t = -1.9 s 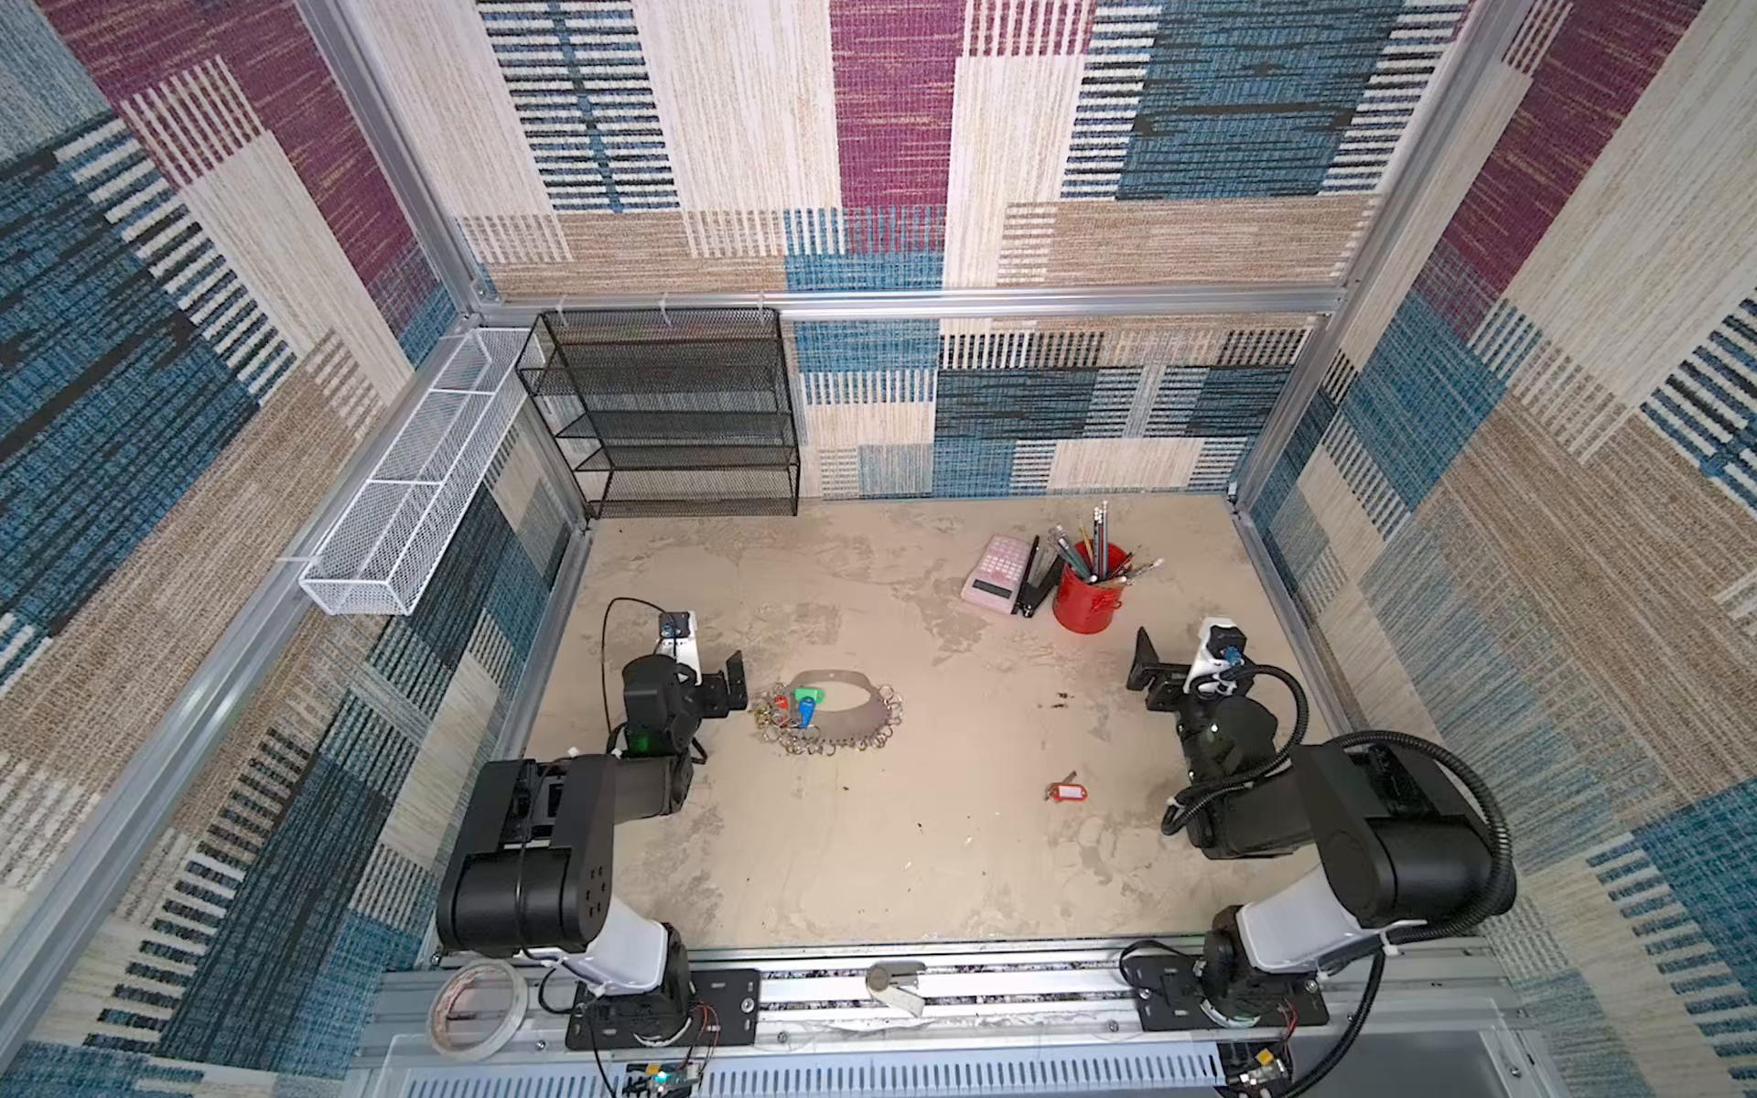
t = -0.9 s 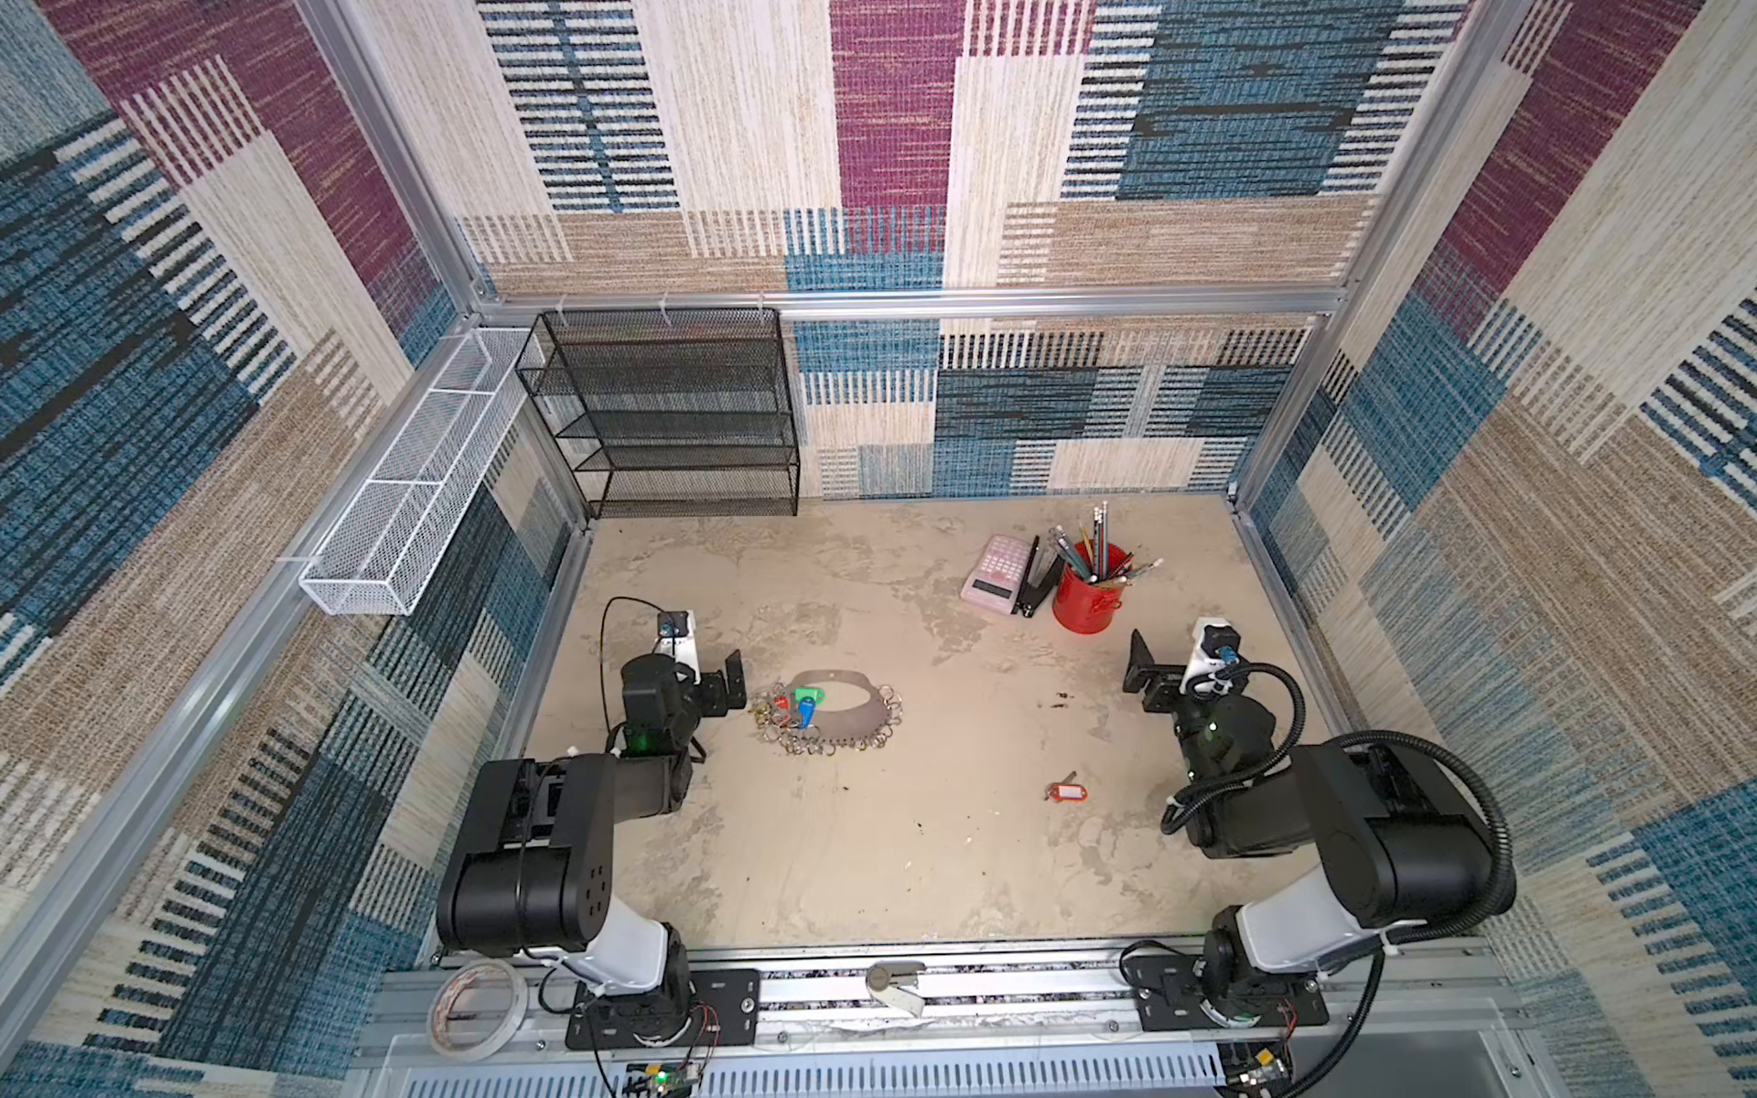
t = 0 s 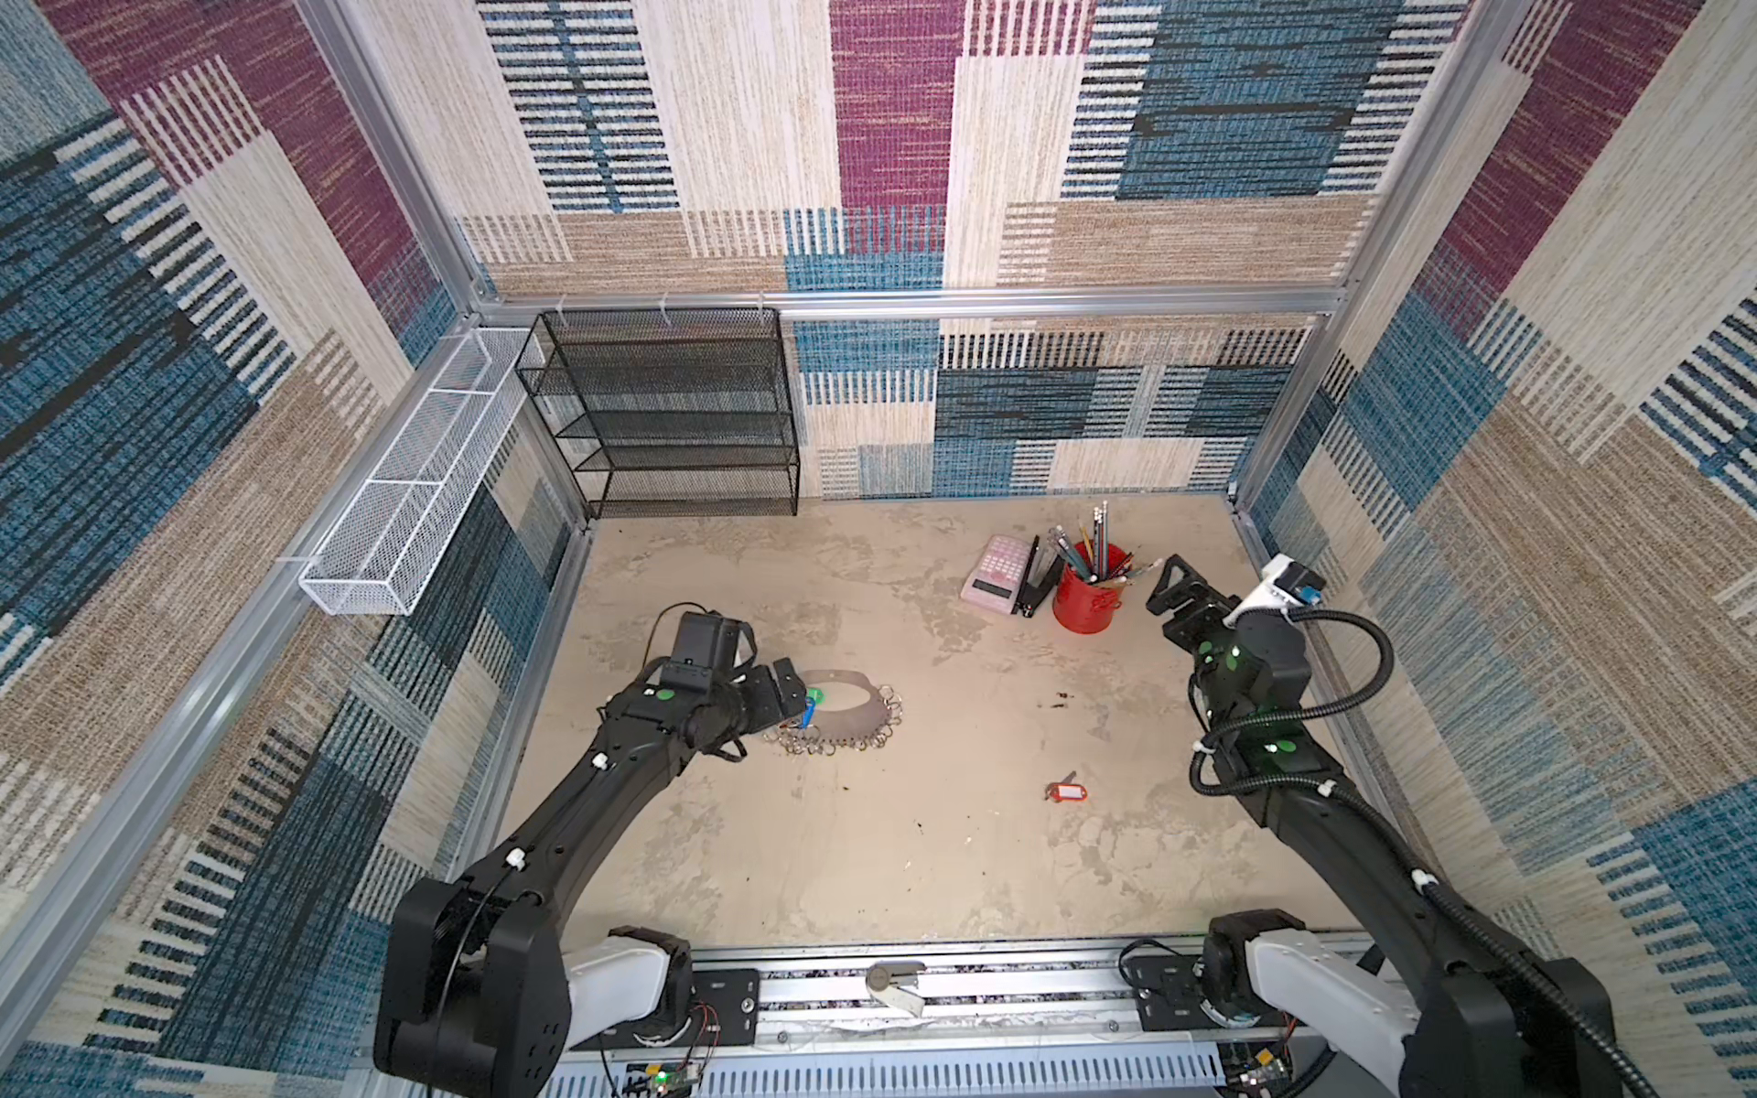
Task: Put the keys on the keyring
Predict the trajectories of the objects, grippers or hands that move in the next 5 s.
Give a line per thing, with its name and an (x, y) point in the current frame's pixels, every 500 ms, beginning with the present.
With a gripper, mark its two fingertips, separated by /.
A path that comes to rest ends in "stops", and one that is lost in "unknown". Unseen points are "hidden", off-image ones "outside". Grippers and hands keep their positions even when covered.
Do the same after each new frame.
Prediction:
large metal keyring with tagged keys: (829, 711) (829, 711) (829, 711) (829, 711) (829, 711) (829, 711) (829, 711) (830, 712) (855, 721) (898, 736) (913, 744)
left gripper: (804, 697)/(791, 703) (840, 701)/(817, 712) (857, 706)/(828, 718) (874, 700)/(850, 705) (897, 703)/(880, 702) (892, 729)/(876, 726) (825, 720)/(807, 723) (813, 702)/(792, 709) (851, 693)/(826, 698) (879, 726)/(861, 730) (873, 764)/(864, 771)
right gripper: (1175, 554)/(1169, 563) (1072, 633)/(1070, 641) (1004, 682)/(1004, 691) (986, 699)/(987, 707) (986, 710)/(989, 719) (988, 718)/(991, 726) (974, 705)/(977, 713) (964, 709)/(967, 717) (958, 717)/(961, 725) (948, 715)/(951, 723) (934, 716)/(936, 724)

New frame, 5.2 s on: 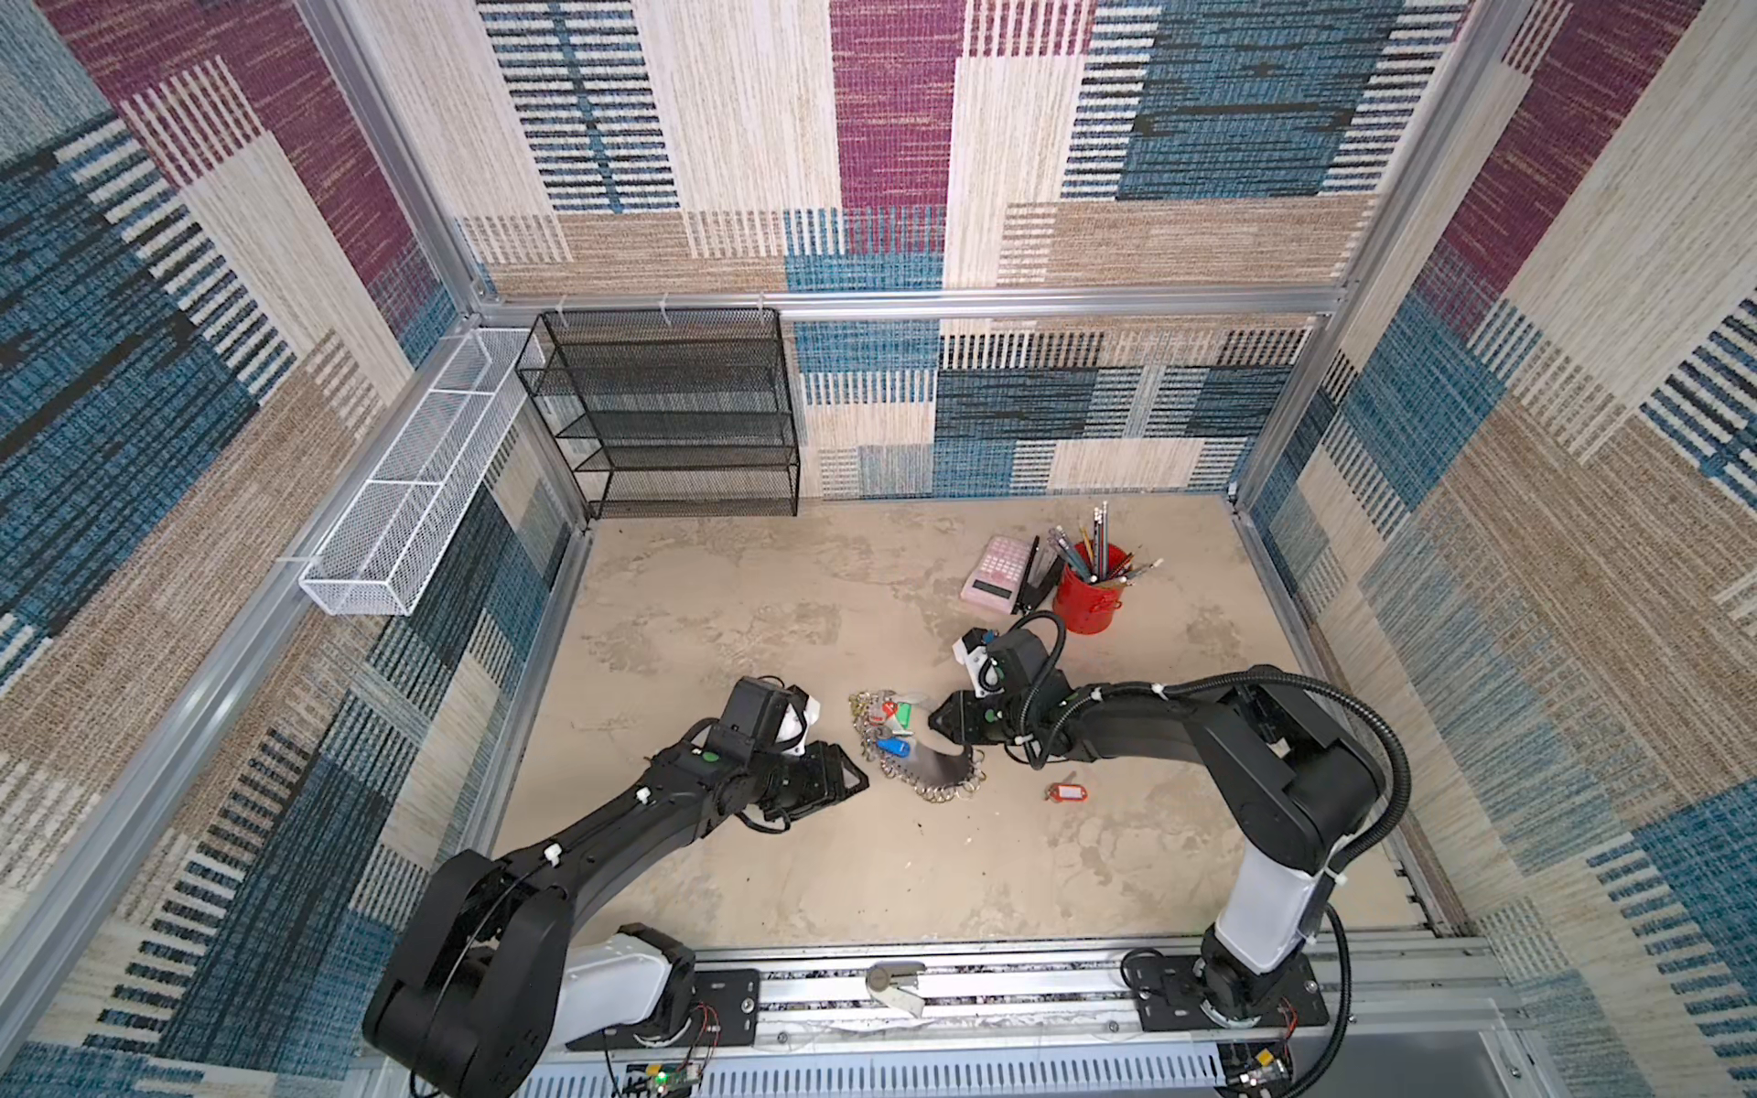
large metal keyring with tagged keys: (920, 747) (952, 715) (954, 704) stops
left gripper: (870, 780)/(865, 788) (893, 761)/(890, 770) (896, 744)/(893, 752) stops
right gripper: (928, 716)/(931, 725) (951, 671)/(954, 681) (949, 692)/(954, 702) (946, 718)/(952, 729) (949, 724)/(957, 735) (958, 721)/(962, 734) (965, 721)/(968, 735) (964, 727)/(969, 741) (980, 727)/(986, 741) (966, 741)/(972, 755) (964, 724)/(970, 738)

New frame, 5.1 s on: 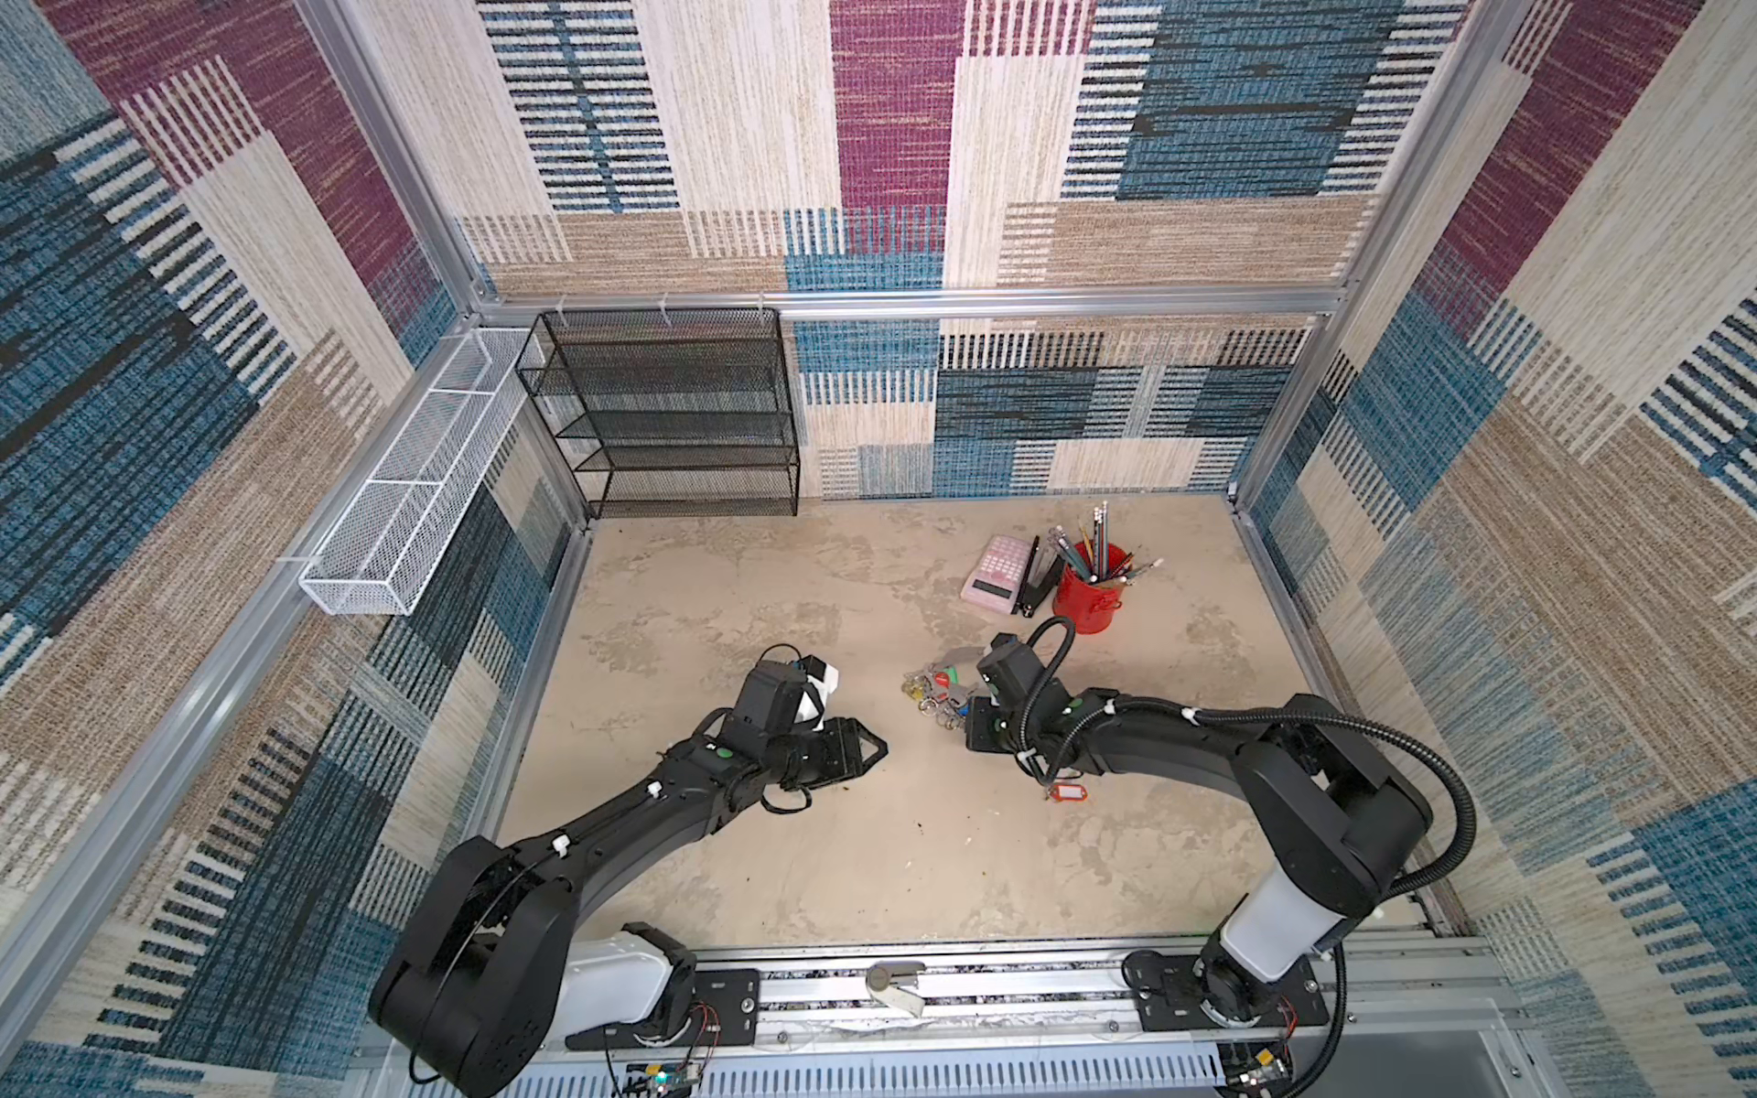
left gripper: (889, 744)/(887, 752) (887, 747)/(887, 755) (885, 733)/(884, 741) (882, 704)/(879, 712) (909, 717)/(906, 725) (940, 737)/(937, 745) (945, 733)/(948, 755) (911, 693)/(916, 717) (872, 662)/(876, 685) (923, 719)/(922, 733) (961, 736)/(958, 744)
right gripper: (964, 719)/(969, 733) (969, 711)/(975, 725) (969, 694)/(973, 708) (964, 658)/(970, 672) (952, 663)/(956, 674) (939, 673)/(941, 681) (936, 673)/(939, 681) (936, 679)/(939, 687) (938, 685)/(941, 694) (958, 686)/(960, 694) (969, 691)/(972, 700)

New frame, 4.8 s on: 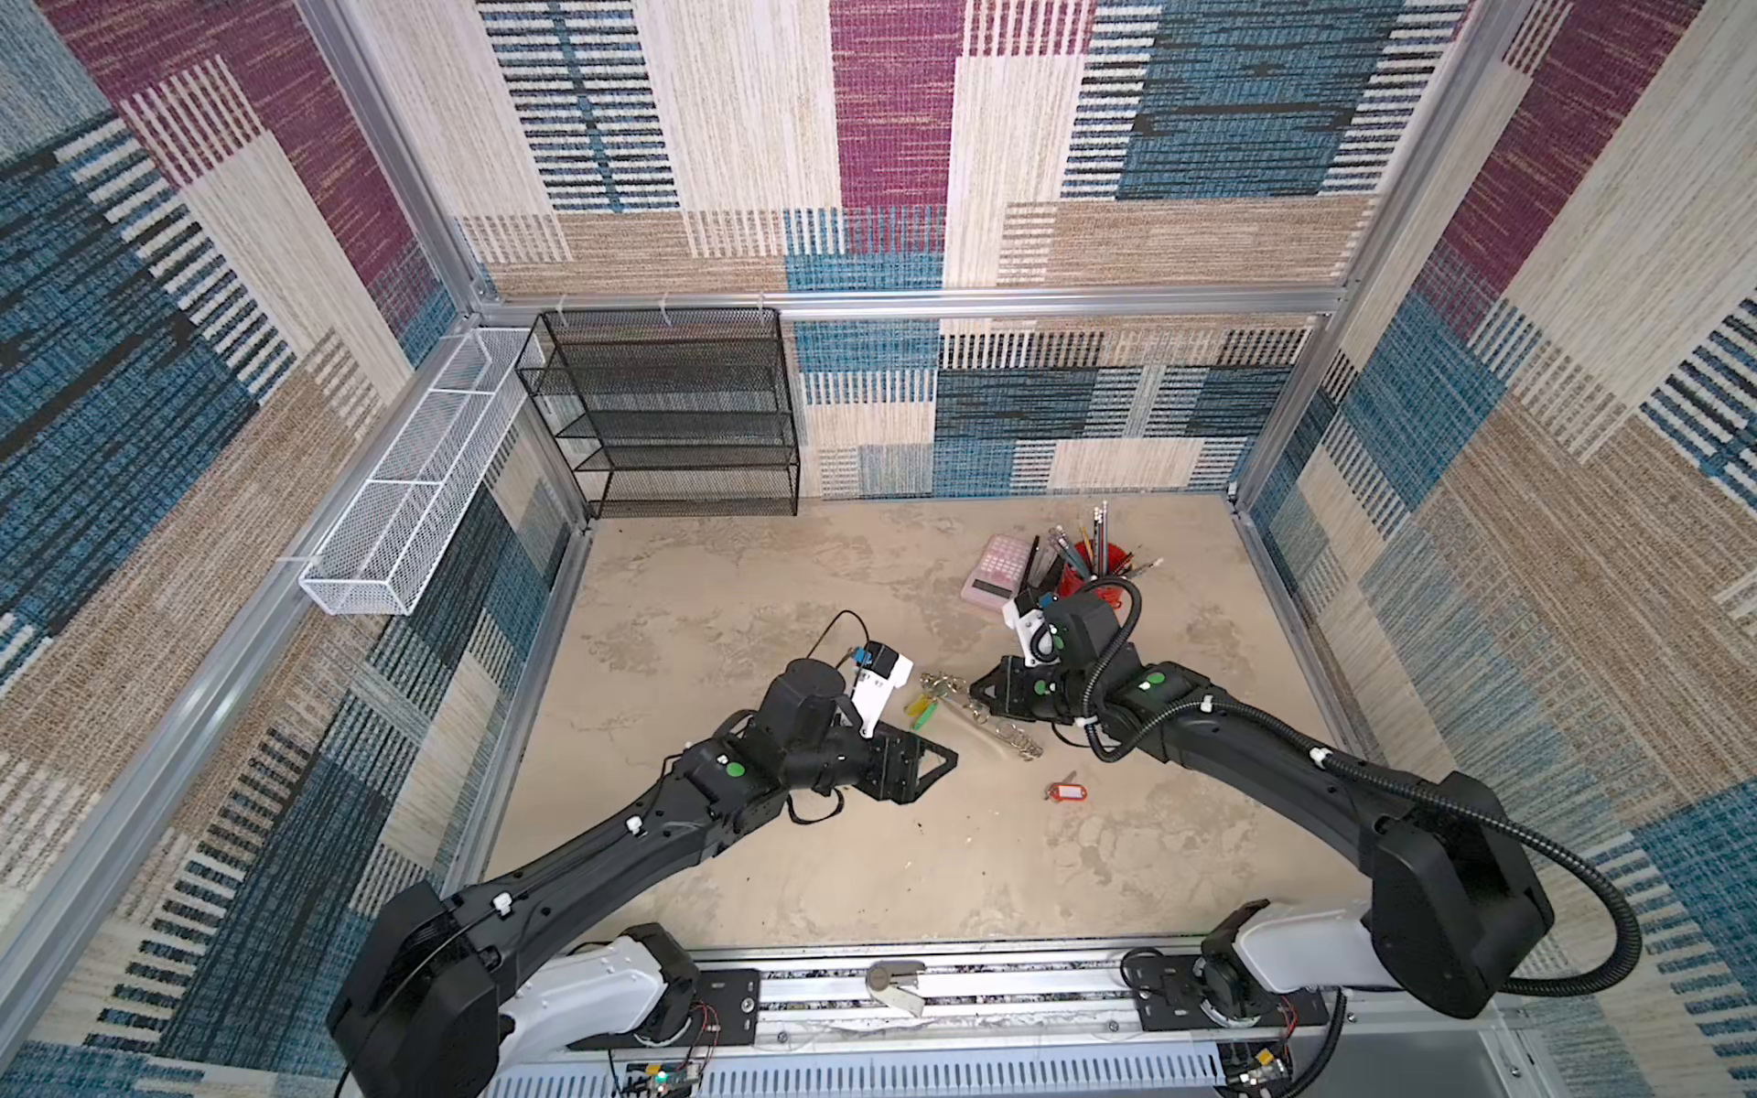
left gripper: (958, 755)/(955, 763) (964, 714)/(961, 722) (975, 705)/(972, 714) (975, 699)/(972, 707) (975, 694)/(972, 703) (975, 692)/(972, 700) (975, 686)/(972, 694) (973, 692)/(970, 700) stops

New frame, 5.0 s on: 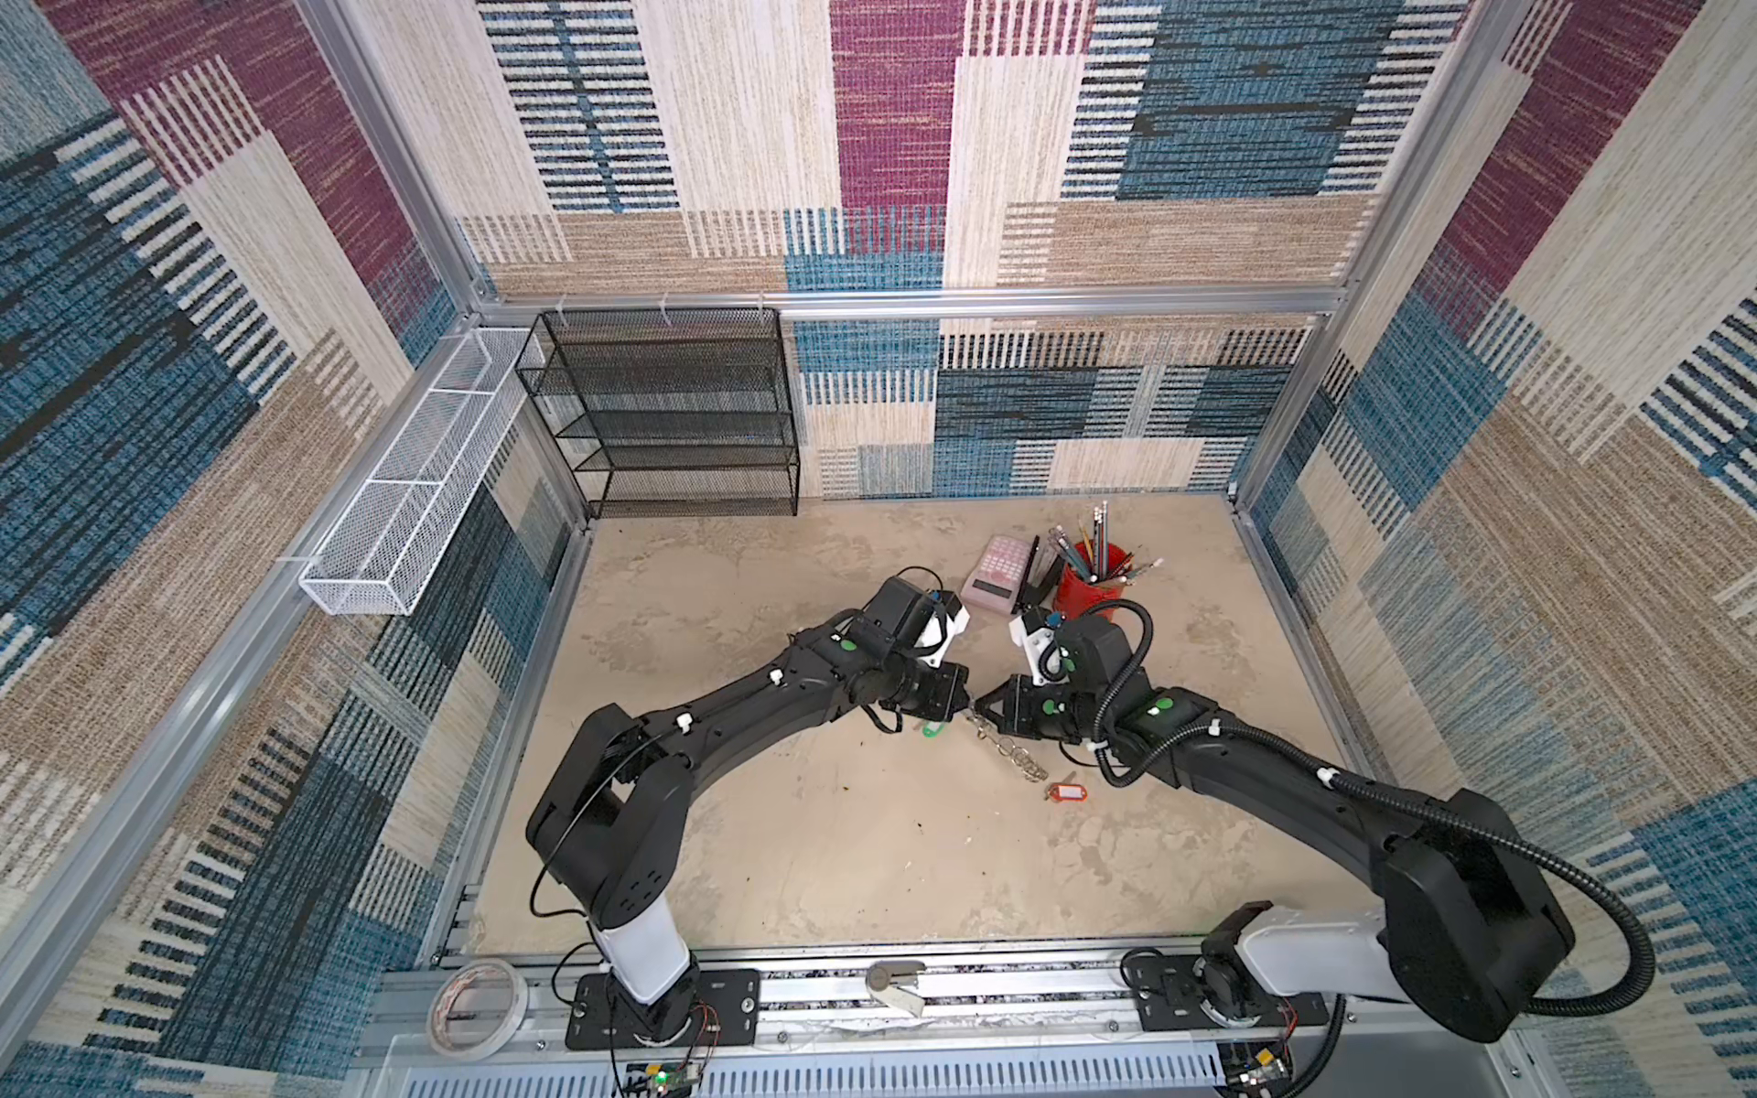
large metal keyring with tagged keys: (997, 738) (986, 741) (988, 735) (991, 713) (973, 687) (953, 679) (968, 683) (957, 690) (949, 699) (945, 711) (942, 722)
left gripper: (969, 700)/(964, 708) (969, 694)/(964, 703) (971, 689)/(966, 697) (968, 670)/(963, 677) (961, 643)/(959, 649) (955, 623)/(953, 631) (964, 625)/(964, 632) (964, 629)/(964, 635) (953, 635)/(956, 645) (927, 643)/(937, 665) (900, 652)/(918, 685)
right gripper: (975, 703)/(977, 711) (975, 703)/(977, 711) (982, 671)/(983, 680) (987, 645)/(989, 653) (978, 668)/(981, 676) (975, 662)/(977, 670) (982, 626)/(982, 635) (972, 628)/(972, 636) (965, 636)/(965, 644) (960, 654)/(960, 662) (956, 672)/(956, 680)

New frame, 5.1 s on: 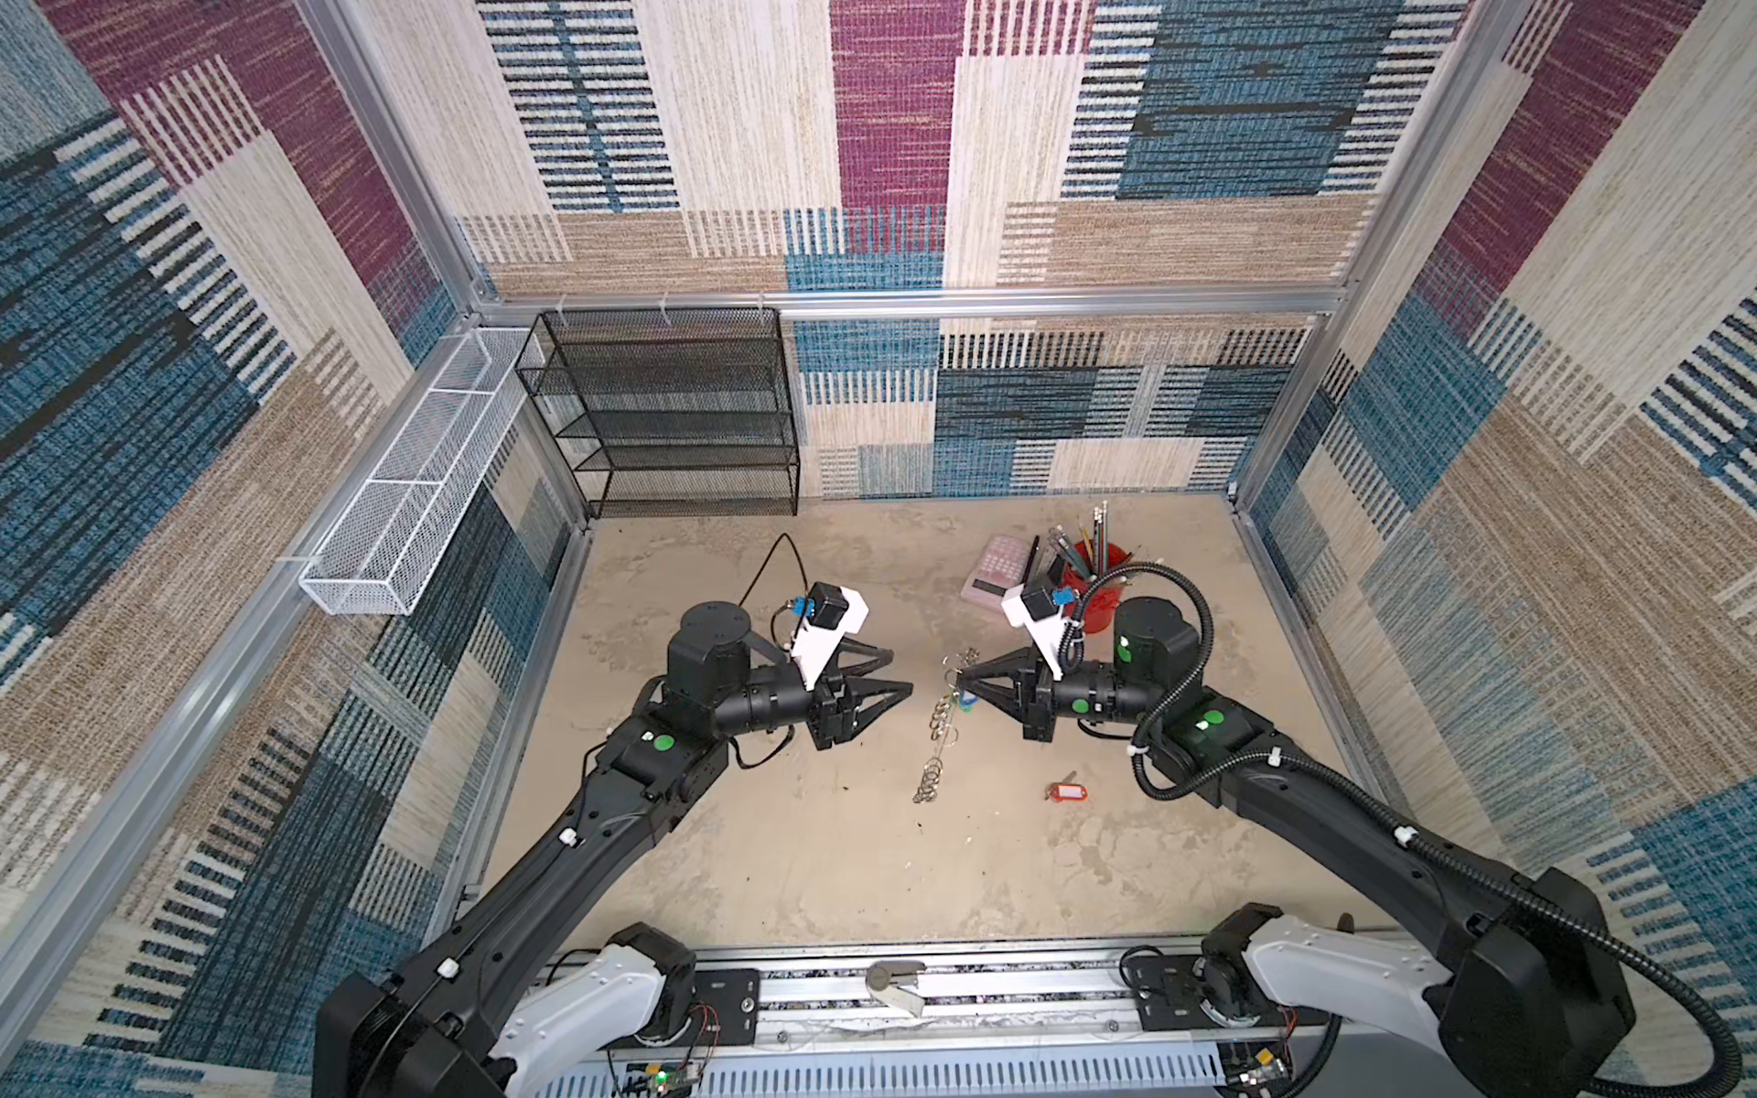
large metal keyring with tagged keys: (942, 725) (935, 738) (933, 750) (943, 754) (946, 760) (942, 757) (942, 756) (946, 753) (959, 750) stops
left gripper: (895, 653)/(914, 689) (907, 695)/(913, 711) (922, 715)/(919, 721) (933, 709)/(930, 715) (942, 703)/(939, 711) (944, 703)/(941, 711) (941, 705)/(938, 711) (941, 703)/(939, 710) stops

